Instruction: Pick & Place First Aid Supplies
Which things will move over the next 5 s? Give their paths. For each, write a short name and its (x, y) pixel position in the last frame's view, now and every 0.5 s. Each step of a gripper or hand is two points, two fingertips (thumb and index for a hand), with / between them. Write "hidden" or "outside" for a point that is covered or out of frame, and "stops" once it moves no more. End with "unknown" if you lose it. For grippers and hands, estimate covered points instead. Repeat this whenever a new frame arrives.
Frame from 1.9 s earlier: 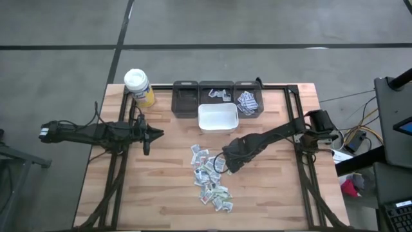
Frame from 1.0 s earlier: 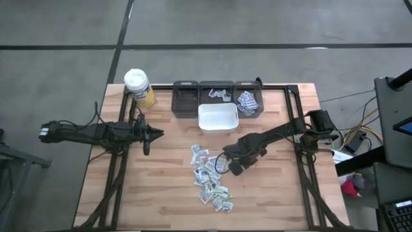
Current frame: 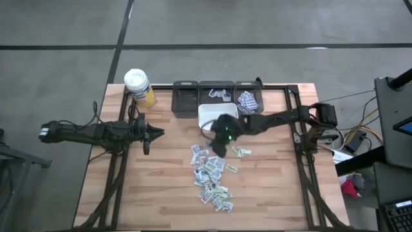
hand on the right: outside outside outside outside (247, 226)/(248, 215) (244, 224)/(244, 213) (242, 222)/(241, 210) (243, 221)/(241, 209) (244, 224)/(244, 213) (244, 231)/(248, 223) outside
robot's right gripper: (209, 145)/(209, 145) (213, 105)/(213, 105) (222, 83)/(222, 83) (225, 89)/(225, 89) (225, 92)/(225, 92) (224, 95)/(224, 95) (222, 94)/(222, 94) (222, 94)/(222, 94) (224, 92)/(224, 89) (221, 98)/(222, 95) (217, 120)/(217, 118)

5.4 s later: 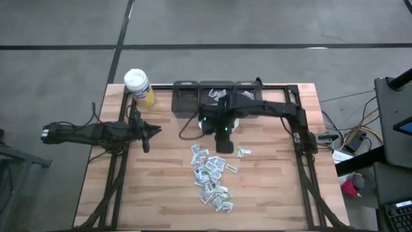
robot's right gripper: (219, 143)/(219, 141) (225, 156)/(225, 154) (227, 159)/(227, 156) (222, 160)/(222, 155) (221, 159)/(222, 154) (221, 160)/(222, 155) (222, 157)/(223, 152) (231, 156)/(232, 151) (230, 156)/(231, 151) stops

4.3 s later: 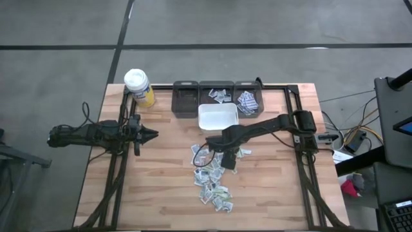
robot's left gripper: (158, 133)/(159, 135) (158, 133)/(159, 135) (158, 133)/(159, 135) (158, 133)/(159, 135) (158, 133)/(159, 135) (158, 133)/(159, 135) (158, 132)/(159, 134) (157, 126)/(158, 128) stops
robot's right gripper: (229, 156)/(231, 150) (230, 159)/(231, 153) (231, 160)/(233, 154) (232, 157)/(233, 155) (234, 155)/(234, 155) (221, 156)/(221, 156) (205, 112)/(205, 112) (224, 85)/(224, 85) (224, 88)/(224, 88) (224, 91)/(224, 91) (225, 92)/(225, 92)

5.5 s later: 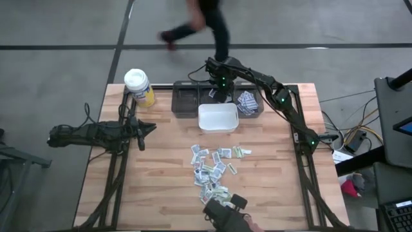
robot's right gripper: (224, 94)/(225, 92) (225, 91)/(226, 89) (217, 97)/(217, 96) (210, 113)/(211, 112) (212, 139)/(212, 139) (229, 159)/(229, 158) (235, 159)/(234, 158) (233, 152)/(233, 151) (230, 152)/(230, 152) (227, 152)/(227, 151) (228, 151)/(228, 147)

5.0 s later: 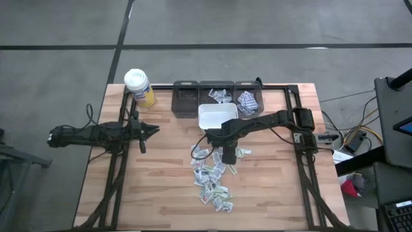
robot's right gripper: (228, 151)/(228, 147) (229, 152)/(229, 148) (231, 152)/(231, 150) (228, 150)/(228, 150) (228, 150)/(228, 149) (205, 146)/(205, 146) (208, 85)/(208, 85) (222, 86)/(222, 86) (222, 96)/(222, 96) stops

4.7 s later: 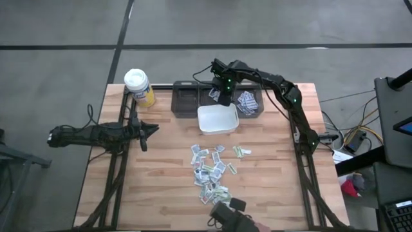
robot's right gripper: (223, 98)/(224, 96) (213, 103)/(214, 102) (209, 112)/(209, 112) (204, 111)/(204, 111) (206, 109)/(206, 109) (208, 109)/(208, 109) (217, 135)/(217, 135) (223, 145)/(223, 145) (220, 149)/(220, 149) stops

